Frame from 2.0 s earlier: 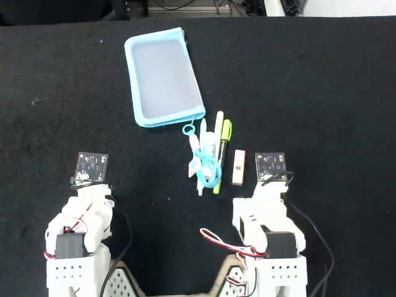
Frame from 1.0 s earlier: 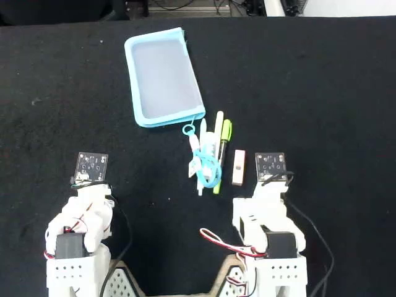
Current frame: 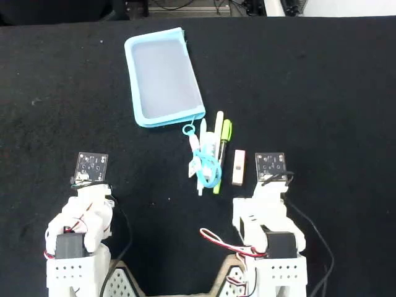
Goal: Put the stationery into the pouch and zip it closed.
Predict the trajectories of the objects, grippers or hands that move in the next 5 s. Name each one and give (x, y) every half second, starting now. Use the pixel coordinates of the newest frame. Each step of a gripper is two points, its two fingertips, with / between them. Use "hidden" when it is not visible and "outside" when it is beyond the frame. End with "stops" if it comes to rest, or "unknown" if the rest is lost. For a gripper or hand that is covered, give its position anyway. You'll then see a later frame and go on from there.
left gripper: (94, 179)/(99, 179) (94, 179)/(99, 179) (94, 179)/(99, 179) (89, 163)/(94, 163) (84, 147)/(89, 147) (79, 131)/(84, 131) (83, 136)/(87, 136) stops
right gripper: (260, 183)/(266, 183) (260, 183)/(266, 183) (262, 170)/(268, 170) (262, 159)/(268, 158) (261, 149)/(268, 146) (260, 139)/(269, 135) (212, 127)/(225, 120) (180, 127)/(192, 119) (180, 130)/(193, 123) (187, 131)/(196, 126) (203, 123)/(208, 121)

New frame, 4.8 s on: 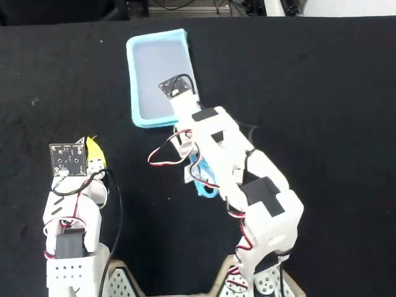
blue-edged mesh zipper pouch: (163, 79) (176, 93) (186, 101) (195, 110) (203, 115) (206, 115) (207, 115) (208, 115) (208, 115) (192, 98) (175, 101)
right gripper: (189, 129)/(194, 126) (223, 114)/(228, 112) (232, 128)/(237, 127) (241, 142)/(246, 141) (251, 151)/(256, 150) (260, 152)/(265, 151) (259, 151)/(264, 150) (263, 152)/(268, 151) (266, 145)/(271, 144) (245, 107)/(250, 105) (211, 111)/(216, 109)

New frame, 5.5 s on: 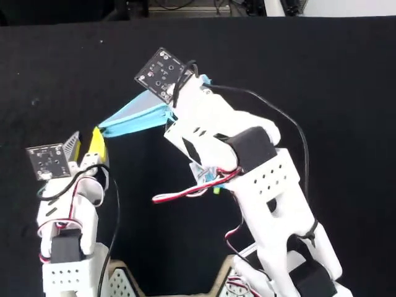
blue-edged mesh zipper pouch: (158, 105) (158, 108) (156, 104) (132, 105) (132, 105) (132, 105) (132, 105) (131, 104) (134, 103) (142, 102) (146, 101)
left gripper: (79, 131)/(96, 127) (77, 119)/(95, 115) (107, 127)/(125, 126) (126, 137)/(143, 145) (105, 133)/(124, 134) (101, 130)/(124, 133) (118, 134)/(142, 145) (119, 128)/(143, 137) (120, 126)/(143, 134) (123, 128)/(139, 135) (126, 129)/(134, 134)
right gripper: (178, 116)/(182, 113) (176, 118)/(180, 115) (170, 117)/(174, 114) (156, 136)/(160, 133) (161, 137)/(166, 134) (161, 137)/(166, 134) (161, 137)/(166, 134) (161, 137)/(166, 134) (161, 139)/(166, 136) (162, 146)/(166, 143) (163, 152)/(167, 149)

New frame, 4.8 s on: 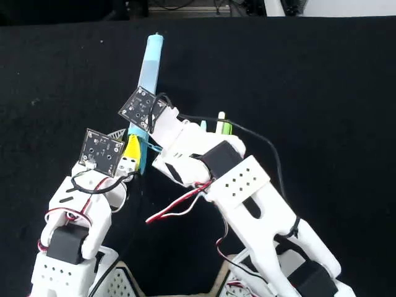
blue-edged mesh zipper pouch: (146, 100) (147, 104) (148, 107) (143, 105) (137, 108) (138, 113) (139, 115) (138, 113) (137, 111) (137, 111) (137, 106)
left gripper: (126, 129)/(134, 134) (116, 129)/(129, 133) (97, 134)/(119, 136) (101, 145)/(120, 147) (122, 153)/(139, 156) (125, 155)/(142, 158) (119, 151)/(137, 153) (114, 144)/(133, 147) (115, 139)/(136, 143) (125, 137)/(148, 142) (127, 135)/(146, 140)
right gripper: (162, 151)/(166, 148) (165, 150)/(169, 147) (166, 144)/(170, 141) (165, 144)/(169, 140) (169, 153)/(173, 150) (171, 155)/(175, 152) (169, 152)/(174, 149) (167, 148)/(172, 145) stops

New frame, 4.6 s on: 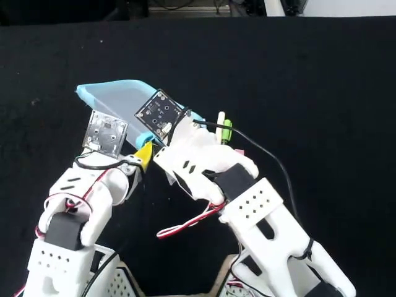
blue-edged mesh zipper pouch: (137, 111) (137, 105) (137, 99) (148, 99) (147, 99) (140, 97) (133, 98) (131, 100) (140, 105) (151, 113) (156, 116)
left gripper: (127, 136)/(151, 142) (127, 135)/(145, 140) (126, 134)/(139, 138) (129, 133)/(136, 138) (128, 133)/(135, 138) (119, 133)/(126, 136) (100, 131)/(114, 132) (93, 131)/(113, 131) (105, 137)/(124, 138) (102, 143)/(118, 145) (81, 147)/(96, 150)
right gripper: (166, 145)/(170, 142) (166, 147)/(170, 144) (165, 148)/(170, 145) (167, 158)/(171, 155) (167, 161)/(171, 158) (167, 162)/(171, 159) (166, 151)/(171, 147) (168, 144)/(172, 141) (172, 143)/(176, 140) (169, 149)/(173, 146) (158, 165)/(162, 161)

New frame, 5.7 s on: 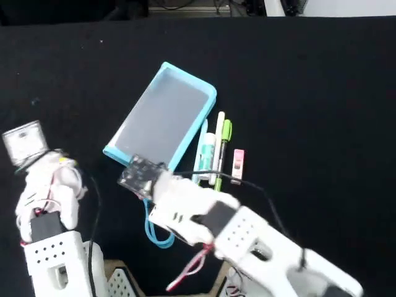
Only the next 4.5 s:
blue-edged mesh zipper pouch: (161, 119) (164, 124) (166, 128) (168, 132) (167, 126) (166, 121) (166, 120) (170, 117) (174, 116) (174, 116)
left gripper: (51, 153)/(66, 157) (45, 154)/(60, 159) (38, 156)/(54, 160) (32, 158)/(48, 161) (32, 158)/(48, 161) (32, 158)/(48, 161) (32, 158)/(48, 161) (63, 148)/(84, 151) (108, 144)/(130, 148) (120, 138)/(142, 143)
right gripper: (143, 187)/(147, 183) (152, 187)/(156, 183) (161, 187)/(165, 183) (170, 186)/(174, 183) (167, 182)/(172, 178) (165, 178)/(169, 174) (164, 175)/(168, 171) (165, 161)/(169, 158) (167, 151)/(171, 147) (168, 149)/(172, 146)

